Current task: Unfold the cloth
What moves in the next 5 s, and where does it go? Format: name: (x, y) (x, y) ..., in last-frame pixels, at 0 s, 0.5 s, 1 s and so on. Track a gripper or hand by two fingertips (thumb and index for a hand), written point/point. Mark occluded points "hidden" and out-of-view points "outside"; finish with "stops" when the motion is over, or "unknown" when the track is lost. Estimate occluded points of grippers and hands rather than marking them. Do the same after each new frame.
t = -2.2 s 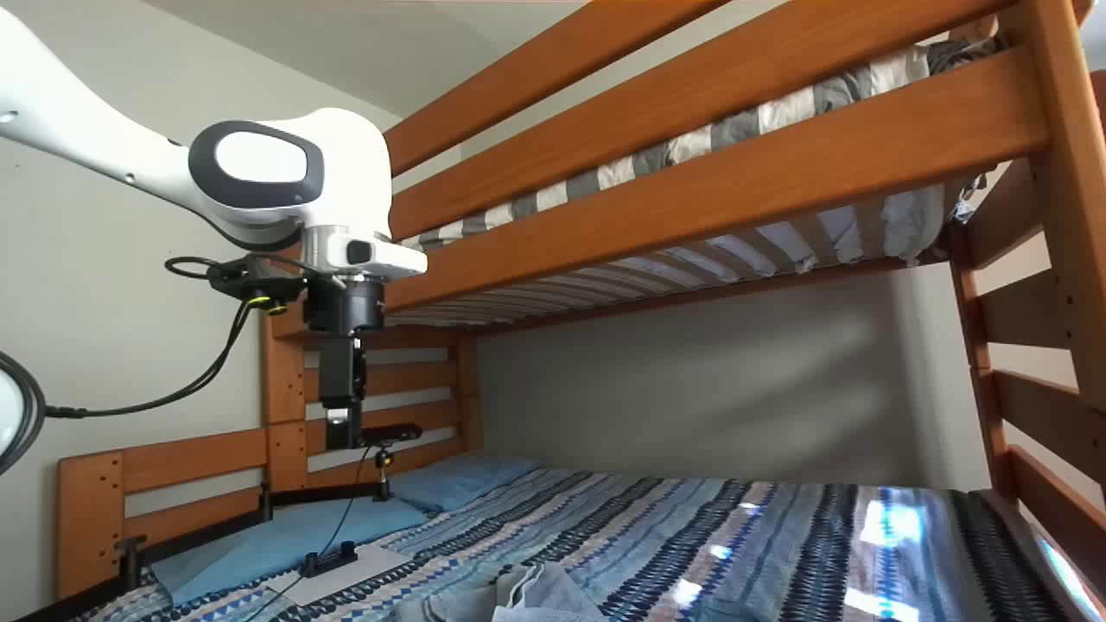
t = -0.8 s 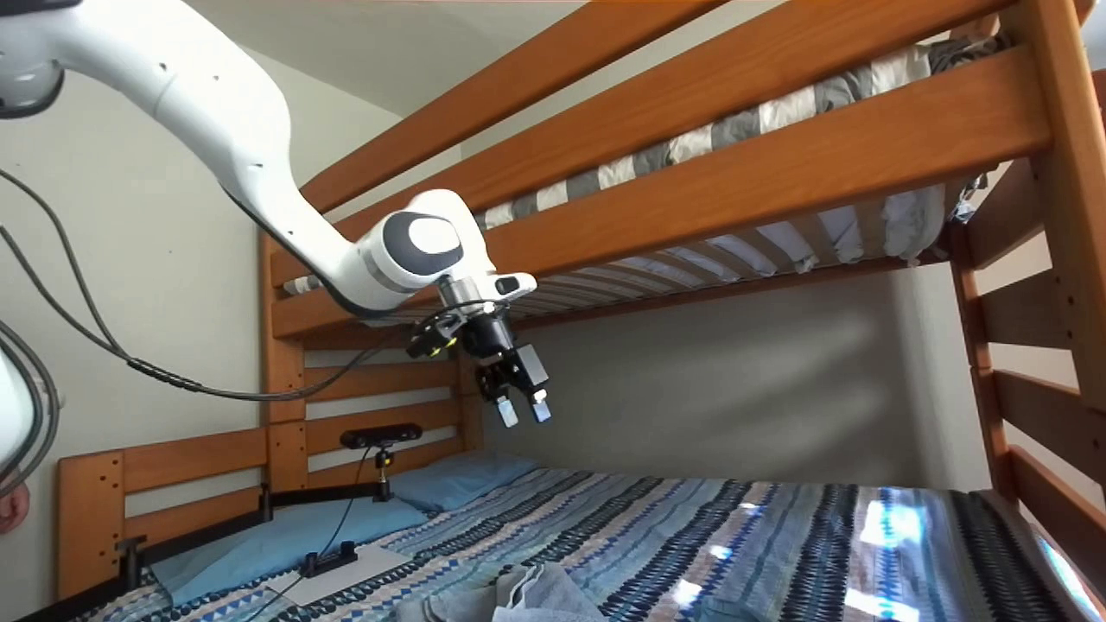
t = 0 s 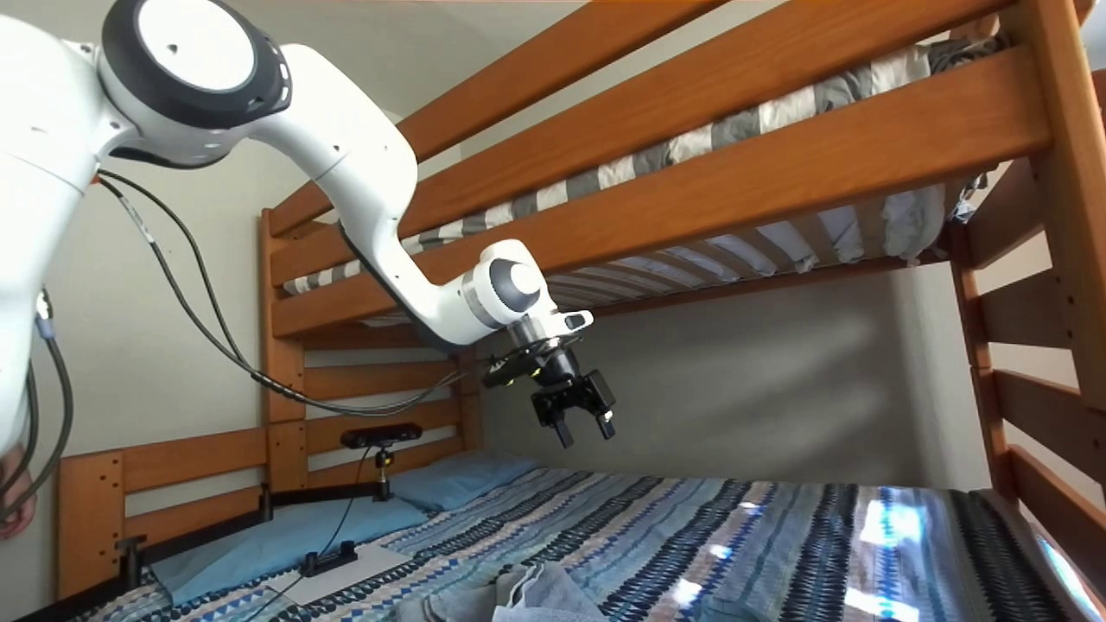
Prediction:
person's hand: (29, 508)/(9, 536) (33, 498)/(12, 529) (29, 498)/(9, 525) (25, 499)/(5, 522) (20, 497)/(3, 521) stops
gripper: (611, 436)/(573, 445) (632, 461)/(594, 470) (656, 504)/(614, 504) (673, 530)/(630, 530) (692, 559)/(649, 554) (707, 564)/(664, 551) (711, 595)/(669, 580) (716, 609)/(673, 592) (716, 597)/(677, 584) (721, 605)/(704, 600) (718, 614)/(716, 613)

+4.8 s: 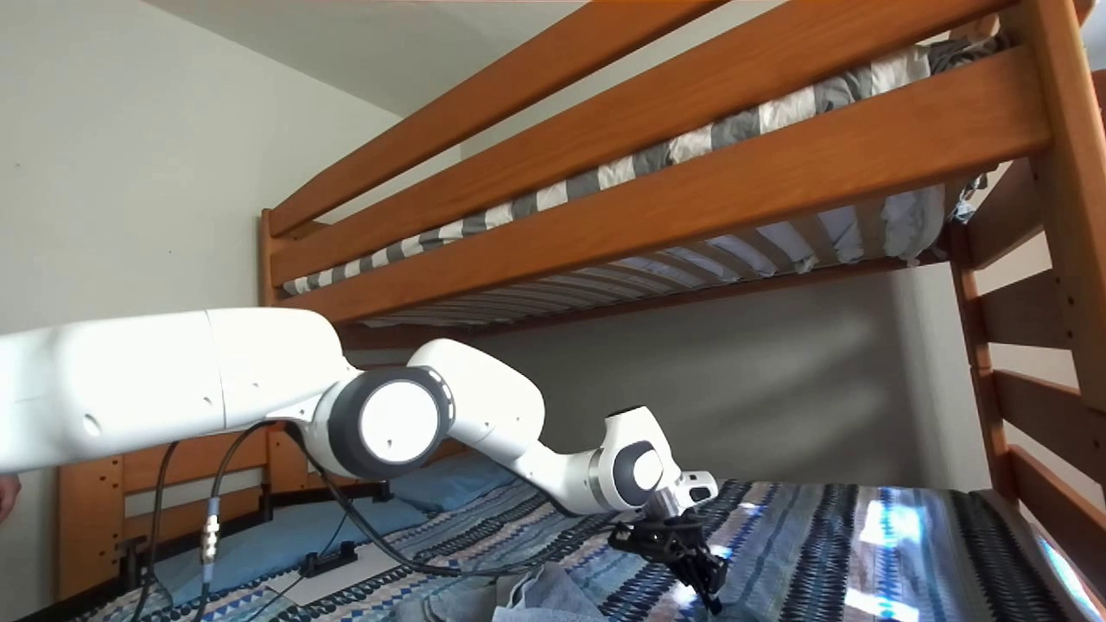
blue-grey cloth: (729, 613) (729, 613) (729, 613) (729, 613) (729, 613) (729, 613) (729, 616) (707, 615) hidden hidden hidden
gripper: (718, 610)/(715, 609) (727, 605)/(726, 605) (749, 611)/(748, 611) outside outside outside outside outside outside outside outside

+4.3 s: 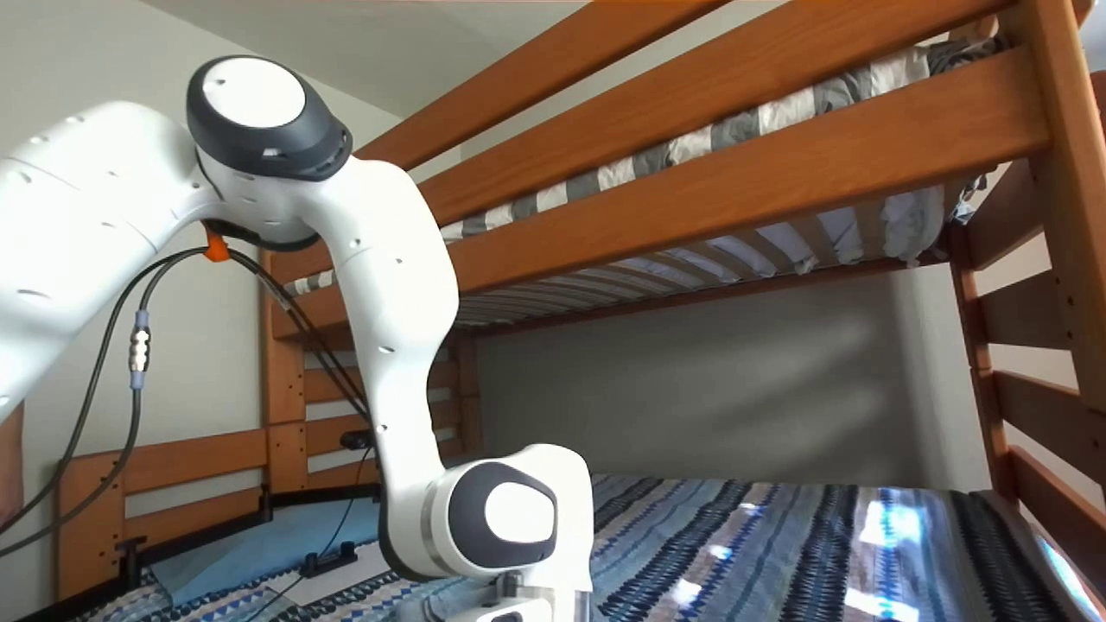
gripper: outside outside outside outside outside outside outside (581, 619)/(626, 577) outside/(631, 589) outside/(642, 596) outside/(662, 611)

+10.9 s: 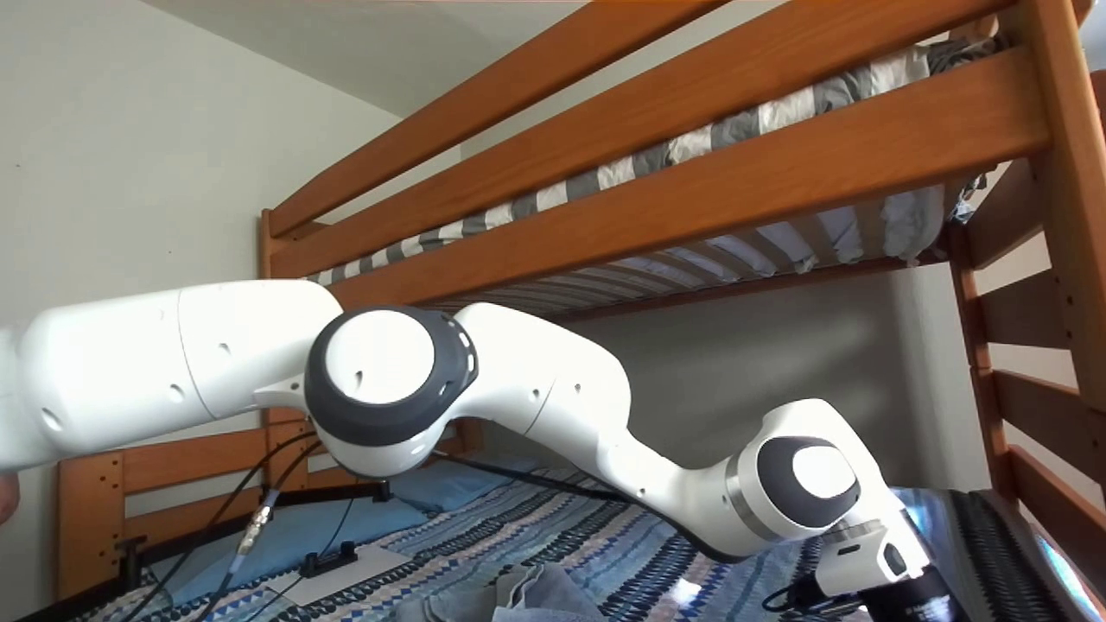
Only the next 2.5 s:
gripper: outside outside outside outside/(953, 605) (880, 610)/(906, 564) (843, 604)/(862, 559)

